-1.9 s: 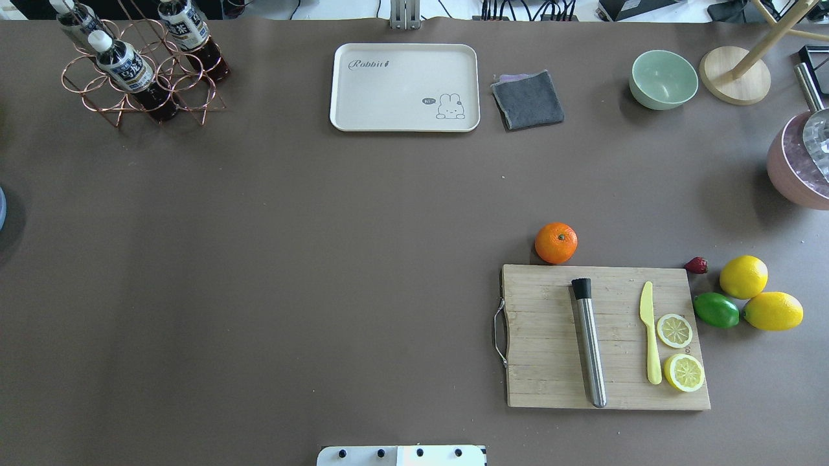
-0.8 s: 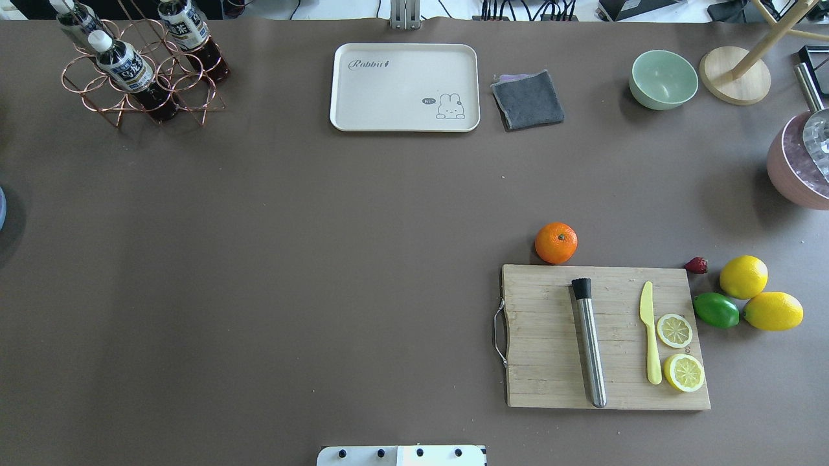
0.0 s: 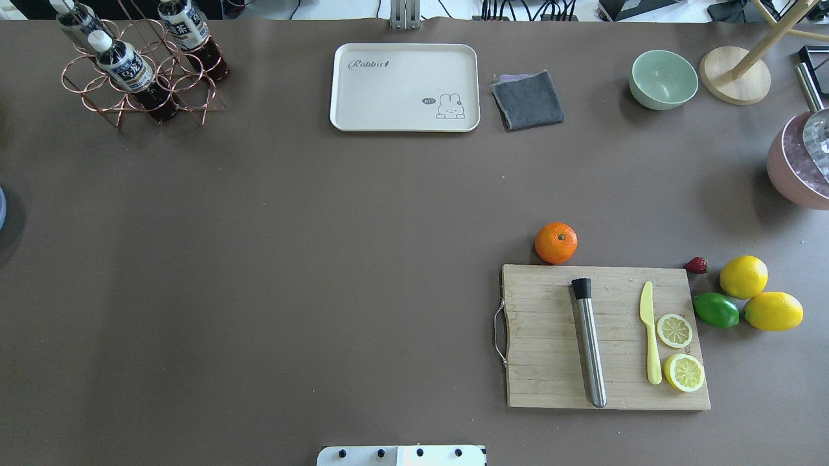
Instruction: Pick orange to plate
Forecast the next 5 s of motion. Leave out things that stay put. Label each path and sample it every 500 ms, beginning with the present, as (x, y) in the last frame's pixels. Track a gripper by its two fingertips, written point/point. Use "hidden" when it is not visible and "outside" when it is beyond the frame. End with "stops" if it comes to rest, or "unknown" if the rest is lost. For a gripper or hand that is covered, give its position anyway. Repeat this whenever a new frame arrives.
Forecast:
blue plate: (0, 208) (0, 208) (0, 208) (0, 208) (0, 208) (0, 208) (0, 208) (0, 208) (0, 209) (0, 212) (29, 175)

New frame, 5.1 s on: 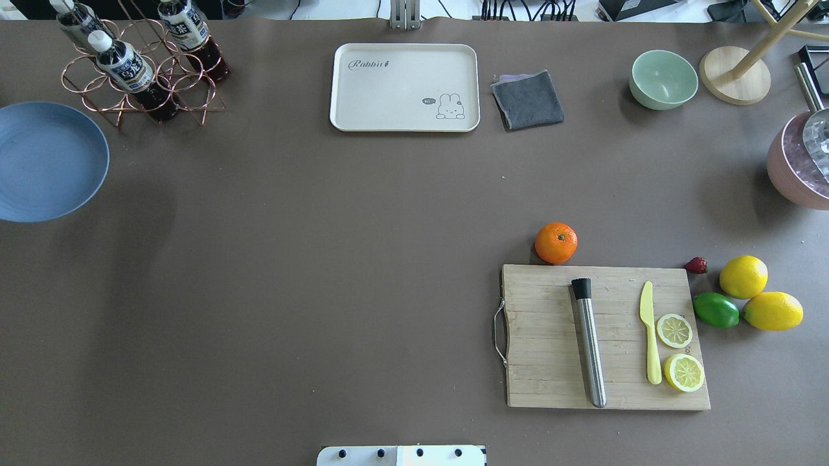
blue plate: (39, 162) (168, 190) (297, 219) (373, 258) (397, 283) (406, 292) stops
orange: (556, 243) (556, 243) (556, 243) (556, 243) (556, 243) (556, 243) (556, 243) (556, 243) (552, 242) (514, 247) (452, 266)
robot's left gripper: outside (99, 175)/(101, 174) (237, 221)/(239, 220) (314, 267)/(316, 267) (337, 291)/(339, 291) (344, 298)/(352, 297) (324, 294)/(368, 284) (324, 291)/(369, 282) (324, 288)/(369, 277) (272, 241)/(316, 229) (171, 203)/(214, 197)
robot's right gripper: outside outside (777, 156)/(822, 150) (660, 156)/(709, 152) (567, 186)/(615, 185) (543, 216)/(590, 213) (539, 229)/(586, 225) (533, 240)/(578, 235) (535, 243)/(573, 239) (500, 231)/(537, 231) (416, 275)/(456, 277)

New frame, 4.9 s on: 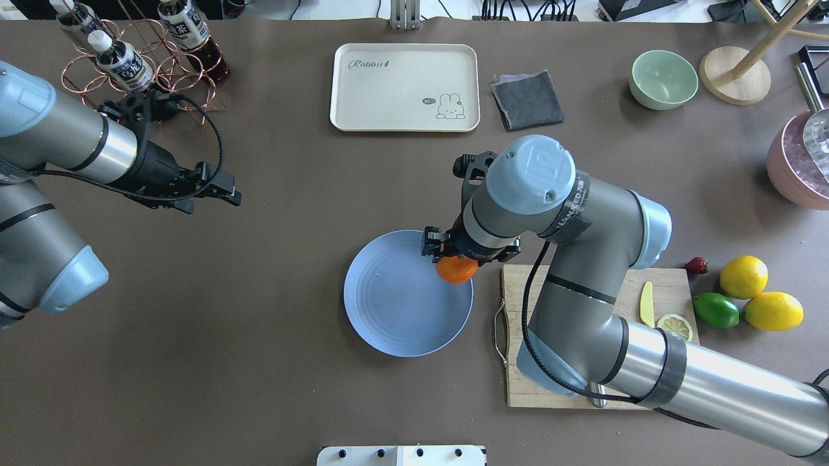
orange: (456, 263) (440, 275) (425, 288) (409, 301) stops
robot's left gripper: (192, 208)/(235, 201) (149, 198)/(192, 194) (147, 197)/(190, 193) (147, 196)/(190, 192) (101, 193)/(146, 191) outside outside outside outside outside outside
robot's right gripper: (435, 259)/(475, 262) (386, 298)/(426, 299) (384, 299)/(423, 300) (386, 296)/(432, 298) (422, 262)/(473, 266) (574, 193)/(624, 193) (798, 179)/outside outside outside outside outside

